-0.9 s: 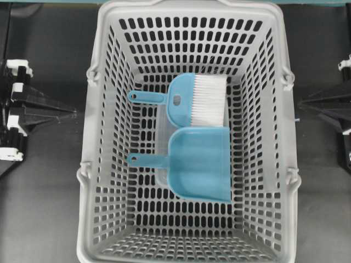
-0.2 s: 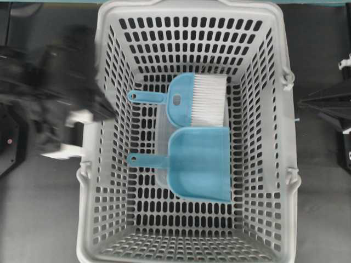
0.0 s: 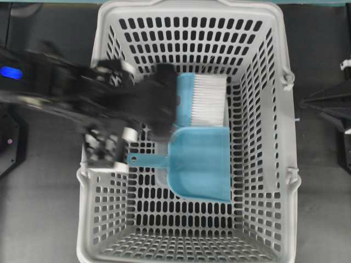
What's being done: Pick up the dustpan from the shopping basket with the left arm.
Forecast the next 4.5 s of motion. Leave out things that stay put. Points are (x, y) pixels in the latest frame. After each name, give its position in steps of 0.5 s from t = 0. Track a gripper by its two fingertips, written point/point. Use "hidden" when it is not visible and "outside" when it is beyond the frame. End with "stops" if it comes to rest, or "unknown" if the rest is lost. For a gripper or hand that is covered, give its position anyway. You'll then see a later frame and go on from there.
blue dustpan: (192, 163) (192, 163) (192, 163) (194, 164) (198, 154) (192, 146) stops
robot's left gripper: (154, 129)/(154, 133) (170, 137)/(165, 174) (170, 144)/(166, 183) (167, 156)/(165, 171) (169, 147)/(167, 164) (158, 134)/(157, 153) stops
robot's right gripper: (313, 105)/(312, 96) (317, 106)/(316, 97) (316, 108)/(315, 100) (316, 109)/(315, 101) (318, 109)/(318, 100) (319, 108)/(319, 100) stops

